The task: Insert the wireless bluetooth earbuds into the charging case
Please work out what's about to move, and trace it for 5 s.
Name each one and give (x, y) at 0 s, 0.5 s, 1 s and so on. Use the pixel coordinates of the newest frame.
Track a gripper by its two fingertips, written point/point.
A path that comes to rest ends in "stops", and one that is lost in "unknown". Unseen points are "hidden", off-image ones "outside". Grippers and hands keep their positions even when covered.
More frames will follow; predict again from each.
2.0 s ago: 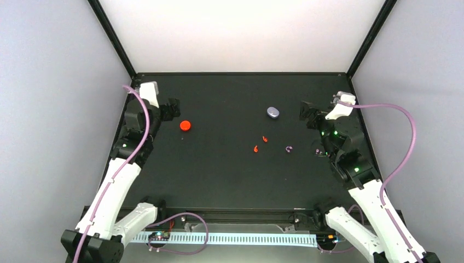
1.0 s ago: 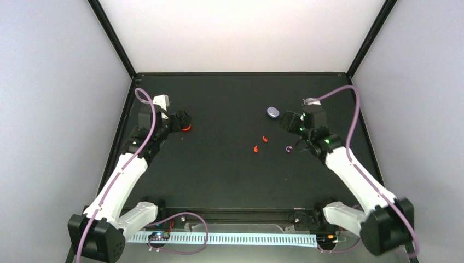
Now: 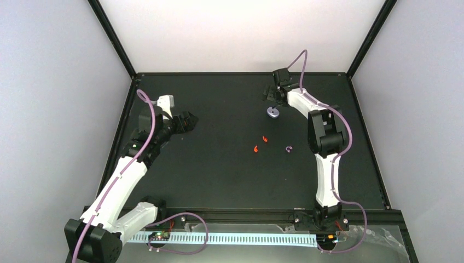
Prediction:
lavender charging case: (273, 113) (273, 113) (268, 115) (270, 115) (272, 116) (273, 117) hidden (263, 141) (260, 148) (259, 148) hidden
left gripper: (196, 118)/(195, 126) (196, 118)/(195, 126) (196, 118)/(195, 126) (196, 118)/(195, 126) (196, 118)/(195, 126) (197, 117)/(196, 125) (207, 124)/(204, 132) (228, 137)/(225, 143) (249, 143)/(246, 151) (256, 143)/(255, 152) (260, 144)/(258, 152)
right gripper: (274, 106)/(265, 97) (274, 112)/(261, 108) (273, 116)/(262, 115) (276, 114)/(264, 114) (277, 115)/(266, 115) (276, 116)/(266, 116) (269, 124)/(261, 127) (266, 139)/(258, 147) (263, 144)/(256, 152) stops

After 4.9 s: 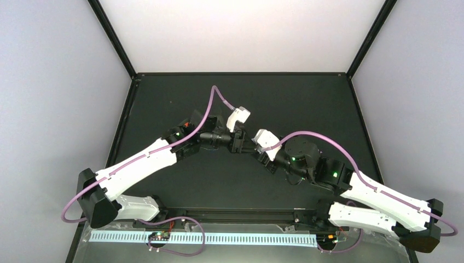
lavender charging case: hidden hidden (245, 141) (230, 149) (227, 153) (228, 153) (228, 152) stops
left gripper: (260, 144)/(258, 153) (258, 143)/(257, 150) (244, 138)/(246, 146) (229, 145)/(232, 156) (226, 149)/(229, 160) (226, 149)/(230, 161) (227, 148)/(230, 161) (227, 147)/(230, 160) (227, 145)/(230, 158) stops
right gripper: (260, 145)/(254, 153) (260, 144)/(253, 154) (256, 141)/(246, 158) (241, 140)/(236, 160) (235, 144)/(232, 161) (234, 149)/(231, 161) (236, 149)/(232, 160) (236, 147)/(232, 159) (236, 146)/(232, 157) (238, 140)/(232, 155) (240, 134)/(234, 152)

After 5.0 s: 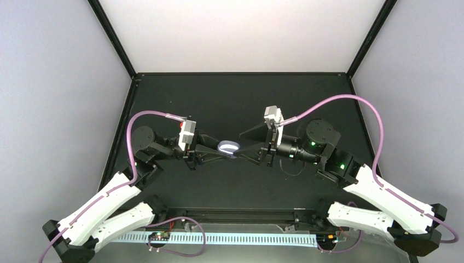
lavender charging case: (228, 149) (224, 150) (215, 155) (215, 158) (215, 160) stops
left gripper: (227, 145)/(232, 156) (221, 148)/(224, 160) (213, 153)/(215, 165) (213, 157)/(216, 168) stops
right gripper: (239, 134)/(233, 153) (248, 128)/(240, 144) (272, 124)/(260, 131) (290, 142)/(282, 148) (293, 139)/(288, 143) (292, 143)/(286, 145) (289, 149)/(281, 149) (289, 143)/(283, 143) (289, 149)/(283, 147) stops

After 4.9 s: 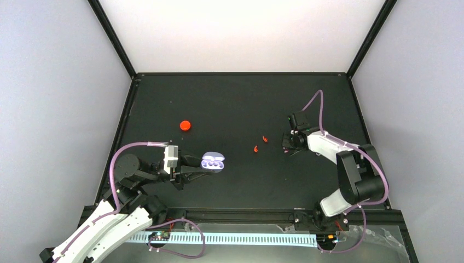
right gripper: (287, 150)/(282, 148) (286, 138)/(281, 138) (287, 150)/(281, 149) (286, 148)/(274, 143) (283, 142)/(271, 138) (283, 141)/(271, 138) (286, 147)/(272, 143) (280, 152)/(267, 149) (284, 143)/(277, 142) (284, 147)/(278, 146) (283, 150)/(277, 148)

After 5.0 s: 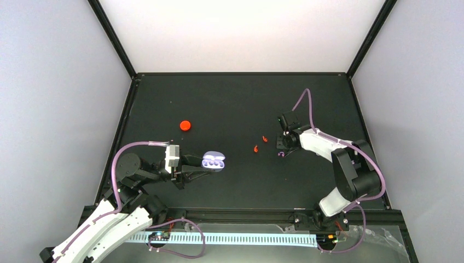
lavender charging case: (213, 161) (213, 161) (213, 161) (213, 161) (214, 161) (214, 161) (214, 161) (218, 148) (225, 127) (220, 122) (215, 118)
purple clip earbud: (281, 154) (281, 154) (280, 154) (279, 153) (279, 153) (278, 153) hidden hidden (265, 113) (248, 114) (231, 114)
left gripper: (212, 160)/(215, 170) (212, 160)/(215, 171) (212, 160)/(215, 171) (212, 160)/(215, 171) (212, 160)/(215, 171) (212, 160)/(215, 171) (212, 160)/(215, 171) (217, 147)/(220, 157) (223, 127)/(228, 136) (218, 123)/(223, 132) (213, 119)/(218, 129)
right gripper: (283, 150)/(277, 148) (283, 153)/(277, 151) (285, 151)/(279, 150) (287, 149)/(281, 148) (282, 153)/(277, 151) (281, 154)/(276, 152) (282, 151)/(278, 150) (278, 126)/(276, 127) (268, 110)/(267, 114) (251, 110)/(250, 115) (234, 111)/(233, 115)

